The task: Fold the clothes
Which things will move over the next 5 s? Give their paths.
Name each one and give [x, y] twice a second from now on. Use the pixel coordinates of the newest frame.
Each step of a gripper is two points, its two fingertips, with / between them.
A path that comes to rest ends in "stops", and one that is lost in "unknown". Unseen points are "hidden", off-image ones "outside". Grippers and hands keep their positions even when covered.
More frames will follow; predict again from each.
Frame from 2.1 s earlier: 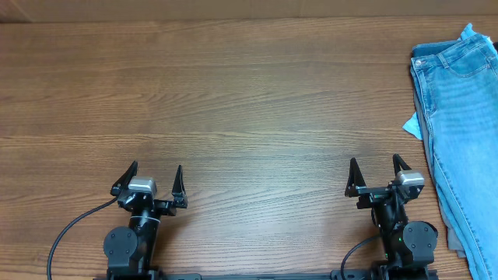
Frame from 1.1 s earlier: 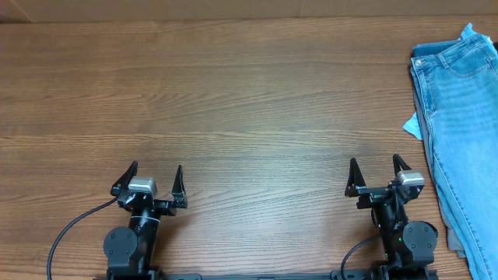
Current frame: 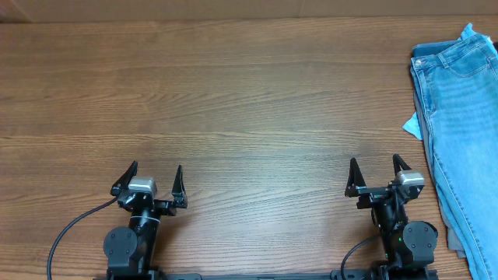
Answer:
robot's right gripper: [353, 159]/[393, 156] [353, 159]/[393, 156] [338, 166]/[375, 153] [324, 181]/[355, 156] [360, 153]/[408, 133] [371, 56]/[419, 49] [380, 51]/[421, 46] [390, 74]/[427, 70] [396, 81]/[432, 77] [417, 83]/[445, 82] [416, 79]/[440, 79]

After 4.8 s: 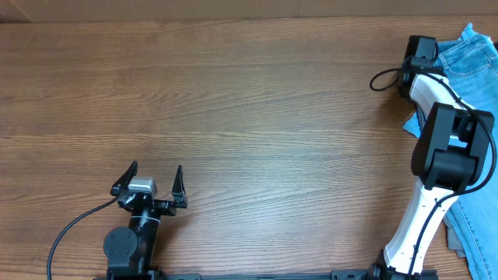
blue jeans: [465, 136] [465, 136] [465, 136] [467, 134] [464, 134] [412, 139] [296, 132] [246, 144] [226, 149] stops
robot's right gripper: [419, 81]/[439, 81] [421, 76]/[433, 77] [427, 77]/[430, 78] [439, 65]/[442, 65] [451, 47]/[453, 48] outside [162, 50]/[164, 49] [137, 59]/[166, 45] [291, 14]/[332, 17] [396, 59]/[436, 76] [403, 50]/[441, 69]

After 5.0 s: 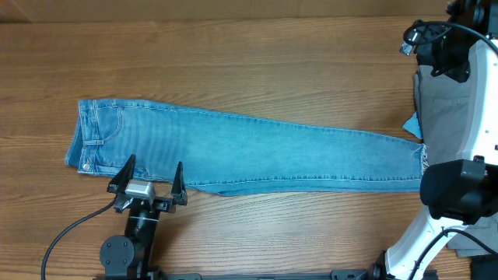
blue jeans: [226, 149] [226, 149] [226, 149] [226, 149] [226, 149] [226, 149] [226, 149] [226, 149] [225, 148] [205, 146] [181, 146]
robot's left gripper: [136, 155]/[179, 161] [117, 136]/[165, 141] [93, 104]/[139, 108] [54, 143]/[89, 134] [59, 152]/[90, 148] [65, 148]/[95, 148] [76, 150]/[103, 150] [78, 149]/[104, 146] [90, 146]/[91, 146] [54, 148]/[55, 148] [12, 150]/[47, 142]

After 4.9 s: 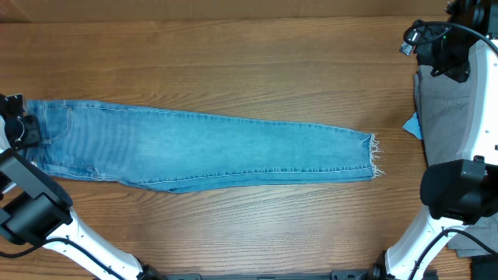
blue jeans: [181, 146] [181, 146] [181, 146] [181, 146] [181, 146] [183, 147] [194, 147] [188, 146] stops
robot's left gripper: [22, 147]/[39, 142] outside/[35, 138] [42, 123]/[70, 103] [63, 113]/[87, 93] stops
robot's right gripper: [403, 50]/[441, 69] [404, 43]/[442, 62] [385, 94]/[421, 109] [353, 135]/[382, 151] [346, 149]/[372, 165] [345, 161]/[347, 162] [376, 150]/[377, 151] [332, 147]/[333, 148] [314, 150]/[315, 150] [290, 149]/[316, 157] [320, 122]/[346, 134]

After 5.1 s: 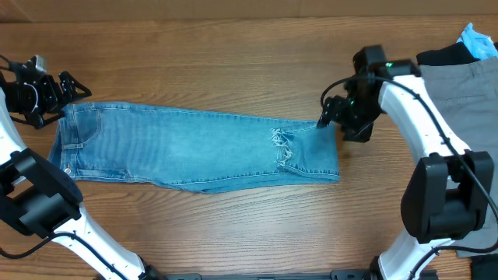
blue jeans: [185, 146] [185, 146] [185, 147] [213, 146] [224, 145] [217, 144] [212, 144] [208, 144] stops
robot's right gripper: [317, 128]/[342, 139] [316, 144]/[344, 154] [320, 157]/[324, 158] [358, 154]/[359, 155] [356, 136]/[357, 136] [312, 133]/[313, 134] [276, 133]/[280, 133] [245, 147]/[267, 145] [289, 113]/[291, 114] [259, 134]/[259, 134] [272, 123]/[280, 125]

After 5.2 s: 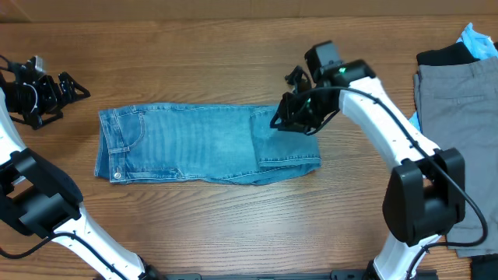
robot's right gripper: [270, 129]/[276, 131] [286, 168]/[286, 168] [289, 116]/[291, 116] [266, 123]/[267, 124] [270, 122]/[270, 122] [264, 128]/[265, 129] [263, 161]/[263, 161] [306, 112]/[326, 125] [320, 129]/[345, 139] [301, 142]/[314, 148] [313, 145]/[313, 145]

